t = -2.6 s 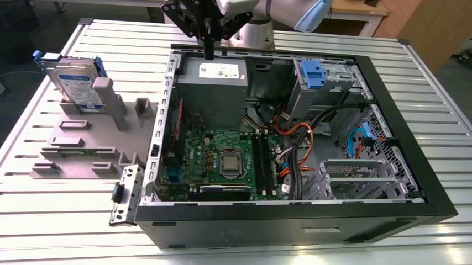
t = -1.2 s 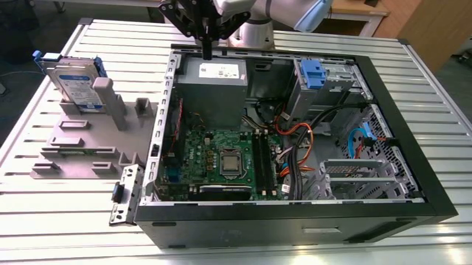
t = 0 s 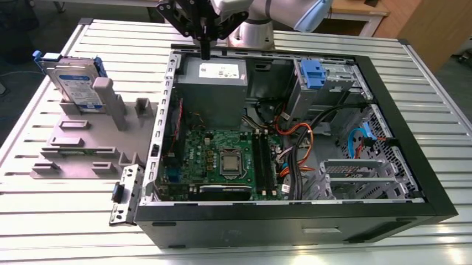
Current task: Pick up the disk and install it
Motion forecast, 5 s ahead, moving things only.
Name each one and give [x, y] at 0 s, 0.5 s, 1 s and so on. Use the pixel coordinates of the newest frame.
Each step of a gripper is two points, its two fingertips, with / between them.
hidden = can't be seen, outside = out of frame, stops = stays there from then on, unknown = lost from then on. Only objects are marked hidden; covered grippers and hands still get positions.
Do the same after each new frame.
gripper: [209, 58]/[209, 58] [209, 58]/[208, 58] [208, 58]/[208, 58] [204, 58]/[204, 58] [204, 58]/[204, 58] [202, 58]/[201, 58] [201, 58]/[201, 58] [200, 58]/[200, 58] [200, 58]/[199, 58] stops

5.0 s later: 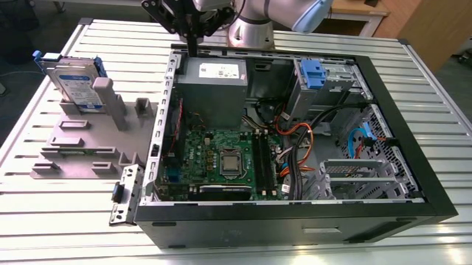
gripper: [197, 56]/[197, 56] [192, 55]/[191, 55] [191, 55]/[191, 55] [191, 55]/[191, 55] [190, 55]/[189, 55] [186, 54]/[186, 54] [184, 54]/[183, 54] [180, 54]/[180, 54] [177, 53]/[177, 53] [175, 52]/[175, 52] [171, 49]/[171, 49]

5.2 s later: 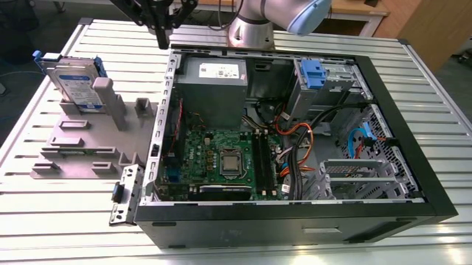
gripper: [168, 48]/[168, 48] [168, 48]/[167, 48] [166, 48]/[166, 48] [156, 47]/[156, 47] [147, 47]/[147, 47] [140, 47]/[140, 46] [132, 46]/[131, 46] [120, 45]/[120, 45] [109, 44]/[109, 44] [102, 43]/[102, 43] [101, 43]/[101, 43]

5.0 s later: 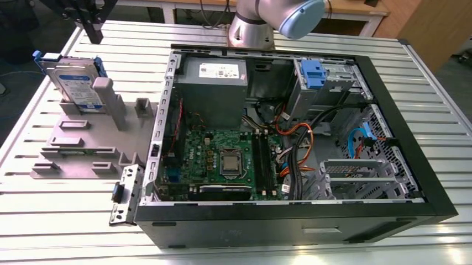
gripper: [101, 43]/[101, 43] [101, 43]/[101, 43] [101, 42]/[101, 42] [92, 40]/[91, 40] [87, 41]/[87, 40] [84, 41]/[84, 41] [77, 40]/[76, 40] [75, 40]/[75, 40] [75, 40]/[75, 40] [75, 40]/[75, 40] [70, 40]/[70, 40]

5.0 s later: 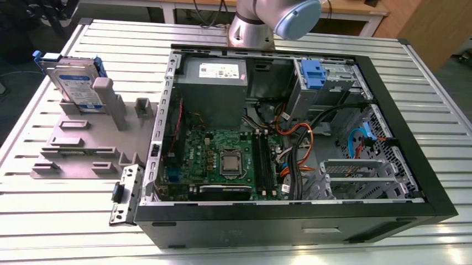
gripper: [70, 40]/[70, 40] [63, 40]/[62, 40] [62, 43]/[61, 43] [60, 44]/[59, 44] [53, 46]/[53, 46] [49, 46]/[48, 45] stops

